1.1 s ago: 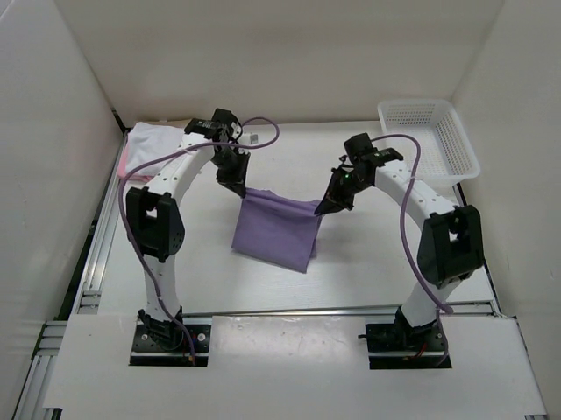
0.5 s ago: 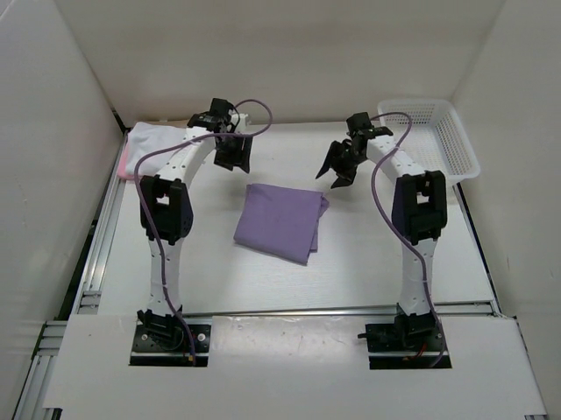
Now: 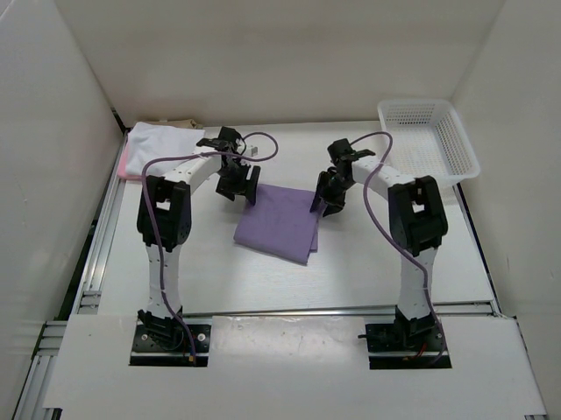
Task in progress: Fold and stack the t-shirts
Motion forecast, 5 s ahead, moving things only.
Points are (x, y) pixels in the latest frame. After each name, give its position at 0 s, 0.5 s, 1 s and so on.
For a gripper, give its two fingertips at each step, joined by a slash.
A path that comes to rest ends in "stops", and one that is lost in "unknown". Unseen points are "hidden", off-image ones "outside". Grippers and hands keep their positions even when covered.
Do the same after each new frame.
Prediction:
purple t-shirt: (280, 222) (275, 217) (269, 212) (255, 199) (214, 166) (191, 149) (174, 146) (166, 147) stops
robot's left gripper: (235, 200)/(254, 202) (236, 201)/(254, 201) (257, 210)/(259, 210) (226, 187)/(227, 187) (194, 146)/(195, 146) (165, 132)/(166, 132) (142, 134)/(143, 133) (113, 146)/(133, 142) (150, 140)/(178, 139) (143, 260)/(173, 264) (133, 276)/(165, 273)
robot's right gripper: (312, 210)/(323, 214) (310, 197)/(310, 197) (312, 201)/(312, 201) (325, 192)/(340, 198) (333, 194)/(348, 200) (337, 202)/(353, 207) (338, 204)/(354, 209) (339, 206)/(355, 212) (344, 205)/(364, 211) (364, 241)/(389, 248) (368, 244)/(393, 254)

